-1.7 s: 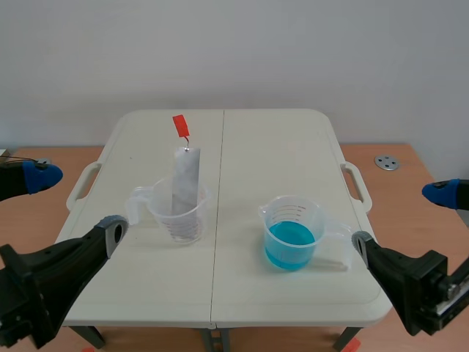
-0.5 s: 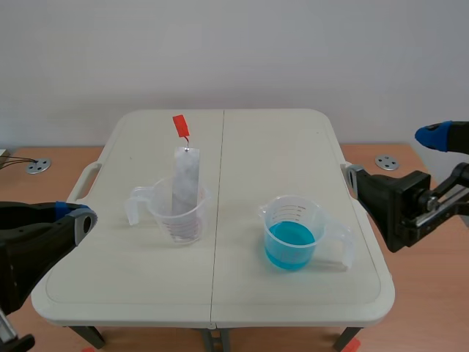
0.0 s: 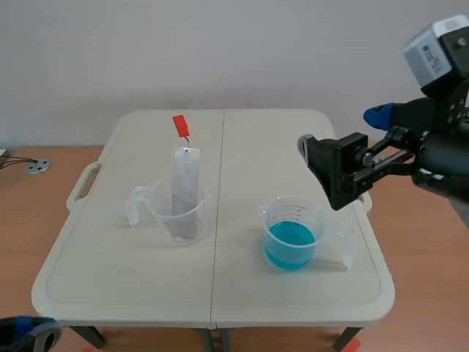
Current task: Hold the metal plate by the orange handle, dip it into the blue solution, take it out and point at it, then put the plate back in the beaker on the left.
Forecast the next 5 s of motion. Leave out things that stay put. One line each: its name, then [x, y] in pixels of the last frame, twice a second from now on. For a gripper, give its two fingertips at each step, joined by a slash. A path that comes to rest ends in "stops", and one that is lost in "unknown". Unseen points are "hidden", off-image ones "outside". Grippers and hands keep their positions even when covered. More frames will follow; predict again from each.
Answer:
robot's left gripper: [42, 320]/[42, 320] outside outside outside outside outside outside outside outside outside outside
robot's right gripper: [305, 141]/[364, 118] [262, 126]/[317, 109] [224, 129]/[273, 117] [185, 120]/[234, 107] [158, 131]/[206, 118] [149, 134]/[197, 120] [161, 132]/[189, 123] [165, 128]/[187, 122] [168, 124]/[183, 121] [174, 122]/[176, 122] [153, 126]/[154, 126]

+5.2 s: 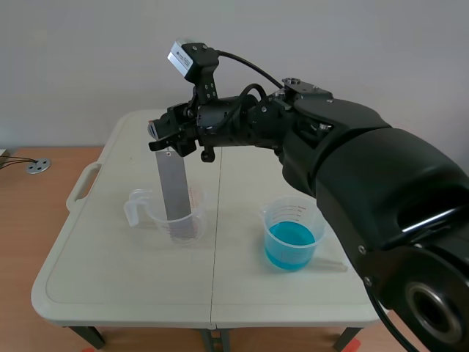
metal plate with orange handle: [175, 188] [168, 164] [155, 153] [156, 129] [167, 106] [202, 100] [245, 105] [297, 112] [346, 113] [325, 130] [317, 137]
robot's left gripper: outside outside outside outside outside outside [25, 332]/[25, 332] [63, 276]/[63, 276] [109, 232]/[109, 232] [176, 201]/[176, 201] [239, 195]/[239, 195]
robot's right gripper: [153, 127]/[155, 126] [143, 108]/[145, 107] [123, 92]/[125, 92] [112, 55]/[113, 54] [136, 20]/[138, 19] [173, 4]/[174, 3] [220, 10]/[222, 9] [292, 5]/[294, 4] [367, 3]/[369, 2] [337, 17]/[339, 16] [320, 42]/[322, 41]

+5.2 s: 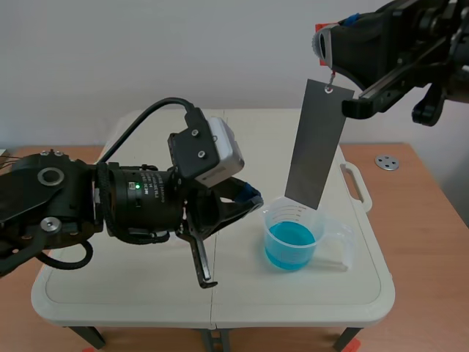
metal plate with orange handle: [317, 137] [317, 137] [317, 137] [317, 137] [317, 137] [316, 149] [314, 161] [304, 174] [302, 198] [302, 212] [307, 215]
robot's left gripper: [257, 189]/[257, 189] [279, 173]/[279, 173] [276, 179]/[276, 179] [274, 181]/[274, 181] [192, 198]/[192, 198] [74, 250]/[74, 250] outside outside stops
robot's right gripper: [320, 42]/[322, 41] [320, 42]/[322, 41] [320, 42]/[322, 41] [320, 42]/[322, 41] [320, 42]/[322, 41] [320, 37]/[321, 36] [315, 84]/[317, 83] [305, 100]/[306, 100] [305, 138]/[306, 138] [306, 160]/[307, 160] [308, 169]/[310, 169]

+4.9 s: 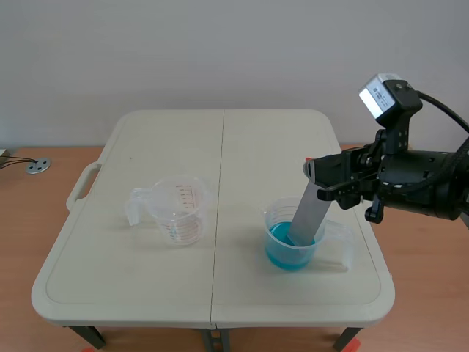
metal plate with orange handle: [307, 215] [307, 215] [308, 215] [308, 215] [308, 215] [307, 215] [308, 207] [303, 178] [311, 144] [310, 137] [308, 135]
robot's left gripper: outside outside outside outside outside outside outside outside outside [23, 338]/[23, 338] [110, 236]/[110, 236]
robot's right gripper: [308, 169]/[309, 169] [309, 169]/[310, 168] [309, 169]/[310, 168] [309, 169]/[310, 168] [309, 169]/[310, 168] [308, 168]/[309, 168] [305, 154]/[306, 153] [304, 115]/[305, 115] [312, 67]/[314, 67] [311, 47]/[312, 46] [311, 47]/[312, 46]

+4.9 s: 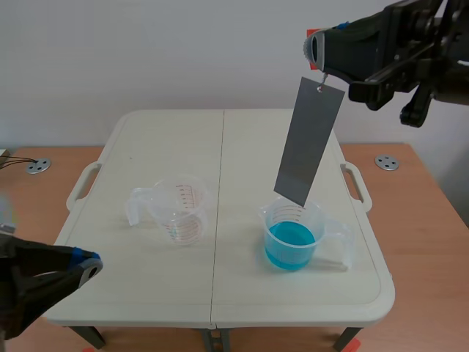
metal plate with orange handle: [308, 135] [309, 135] [309, 135] [309, 135] [309, 135] [309, 135] [309, 135] [309, 134] [295, 107] [262, 67] [225, 58]
robot's left gripper: [88, 254]/[88, 254] [188, 206]/[188, 206] [264, 182]/[264, 182] [281, 187]/[281, 187] [281, 186]/[281, 186] [281, 186]/[281, 186] [255, 200]/[255, 200] [128, 247]/[128, 247] outside outside outside
robot's right gripper: [311, 47]/[312, 46] [311, 47]/[312, 46] [311, 47]/[312, 46] [311, 47]/[312, 46] [311, 47]/[312, 46] [311, 47]/[312, 46] [311, 47]/[312, 46] [311, 47]/[312, 46] [303, 2]/[305, 1] outside outside

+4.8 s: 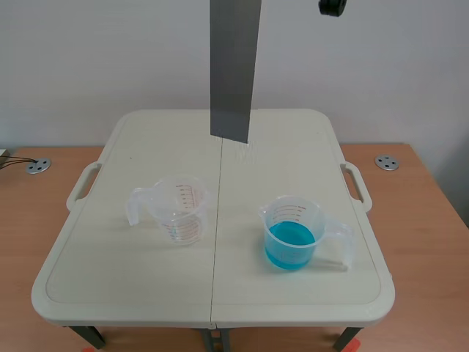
metal plate with orange handle: [234, 48] [212, 75] [190, 101] [169, 128] [175, 147] [180, 178] [183, 185] [187, 186] stops
robot's left gripper: outside outside outside outside outside outside outside outside outside outside [28, 276]/[65, 334]
robot's right gripper: outside outside [165, 13]/[167, 13] [147, 54]/[148, 53] [150, 89]/[151, 89] [157, 120]/[159, 119] [163, 142]/[164, 141] [157, 142]/[178, 136] [141, 137]/[192, 137] [180, 117]/[227, 119] [250, 91]/[294, 82]

